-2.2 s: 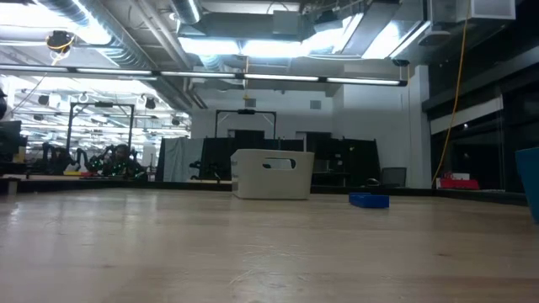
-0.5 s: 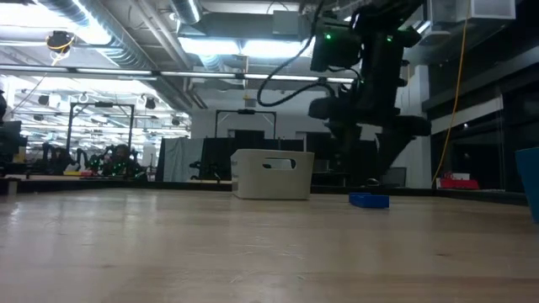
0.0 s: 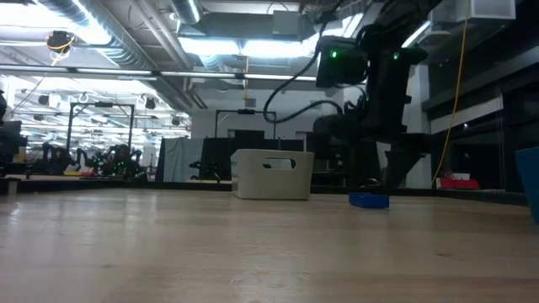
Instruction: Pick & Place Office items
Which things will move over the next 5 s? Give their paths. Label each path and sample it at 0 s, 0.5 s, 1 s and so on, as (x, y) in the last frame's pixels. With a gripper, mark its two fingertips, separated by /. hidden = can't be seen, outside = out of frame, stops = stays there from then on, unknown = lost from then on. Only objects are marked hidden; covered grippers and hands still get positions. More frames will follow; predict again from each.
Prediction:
small blue box: (369, 200) (374, 200) (362, 191) (323, 152) (272, 99) (270, 129) hidden hidden hidden hidden hidden
robot's right gripper: (352, 190)/(390, 195) (362, 216)/(398, 215) (369, 215)/(386, 215) (290, 106)/(306, 118) (249, 64)/(259, 77) (260, 128)/(272, 137) (265, 135)/(282, 146) (261, 132)/(281, 146) (231, 86)/(246, 107) outside outside

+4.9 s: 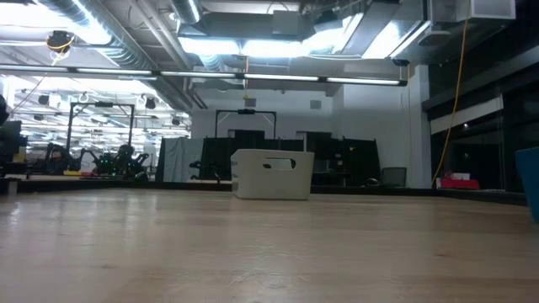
robot's left gripper: outside outside (141, 5)/outside (152, 68)/(144, 47) (149, 86)/(141, 64) (148, 79)/(139, 56) (150, 82)/(142, 60) (152, 87)/(148, 67) stops
robot's right gripper: outside outside outside outside/(432, 29) (464, 19)/(430, 51) (474, 9)/(437, 43) outside/(452, 1) outside/(452, 0) outside/(449, 3) stops

